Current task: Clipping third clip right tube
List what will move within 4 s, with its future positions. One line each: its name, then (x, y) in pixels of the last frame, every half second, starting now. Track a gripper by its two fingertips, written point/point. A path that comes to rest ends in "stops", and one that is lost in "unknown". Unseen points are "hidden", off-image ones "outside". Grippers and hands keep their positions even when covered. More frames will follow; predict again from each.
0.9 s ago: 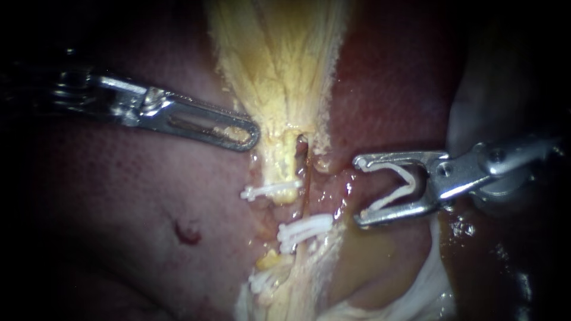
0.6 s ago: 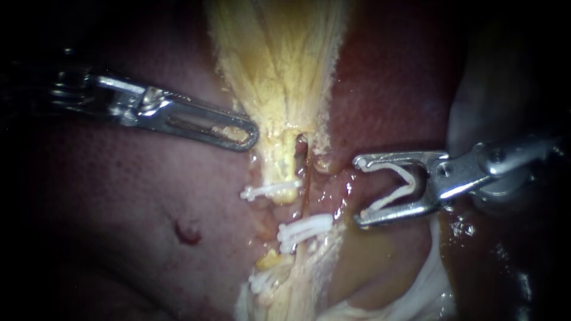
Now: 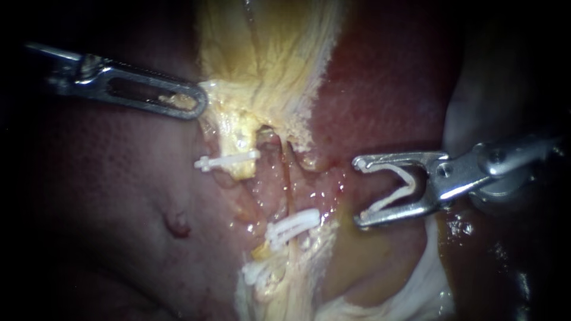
white open surgical clip: (389, 188) (368, 183) (320, 176) (310, 171) (302, 174) (294, 177) (295, 179) stops
right gripper: (354, 163)/(356, 221) (333, 159)/(330, 216) (291, 156)/(288, 205) (287, 157)/(278, 198) (274, 159)/(272, 199) (261, 161)/(265, 201) (261, 163)/(268, 203) (261, 165)/(271, 205) (261, 166)/(274, 207)

